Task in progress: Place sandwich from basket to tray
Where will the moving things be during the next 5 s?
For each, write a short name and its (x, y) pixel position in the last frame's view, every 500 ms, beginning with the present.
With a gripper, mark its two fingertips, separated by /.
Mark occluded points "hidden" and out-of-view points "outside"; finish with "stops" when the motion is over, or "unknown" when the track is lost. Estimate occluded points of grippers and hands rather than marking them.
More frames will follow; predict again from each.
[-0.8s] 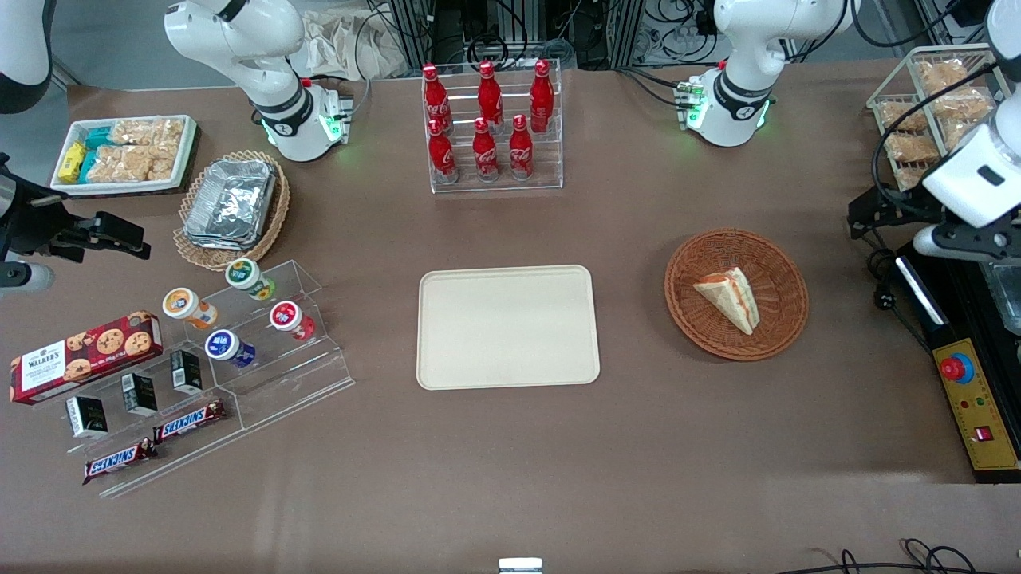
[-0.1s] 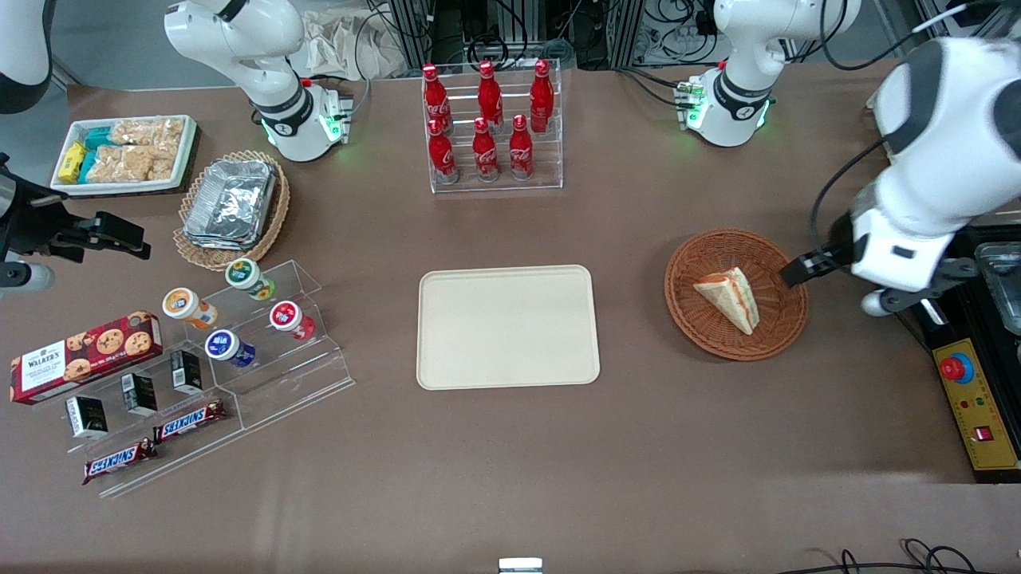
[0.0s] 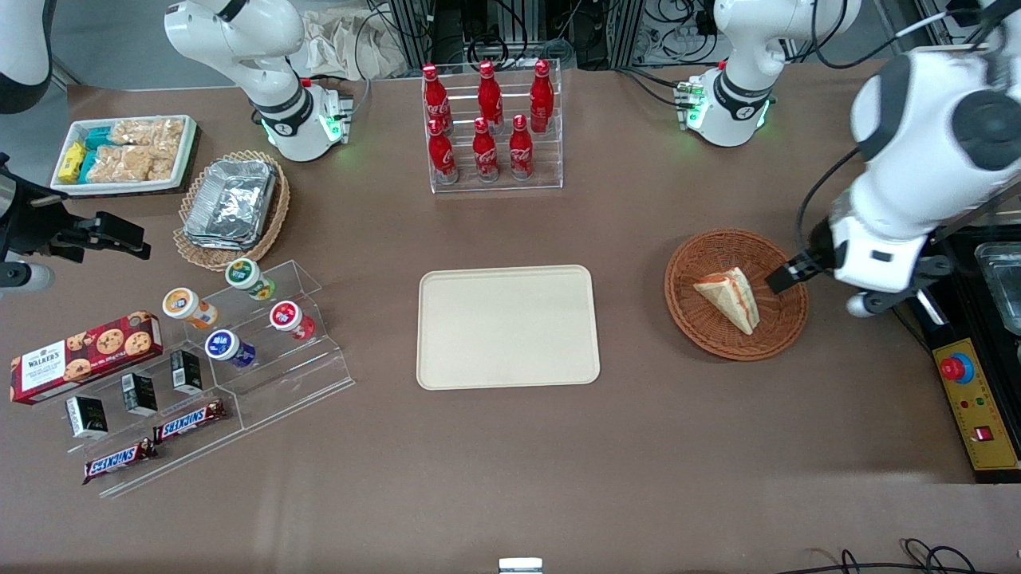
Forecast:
triangular sandwich: (729, 298) (729, 298) (729, 298) (733, 301) (752, 305) (754, 300) (684, 289) (606, 300) (579, 323) (574, 334) (571, 335)
gripper: (776, 291)/(822, 265) (735, 294)/(766, 265) (721, 297)/(749, 271) (718, 299)/(745, 281) (741, 300)/(754, 292) (754, 295)/(765, 288) (669, 269)/(682, 265) (585, 283)/(597, 283) (572, 308)/(584, 309) (567, 321)/(577, 323) (552, 327)/(589, 328)

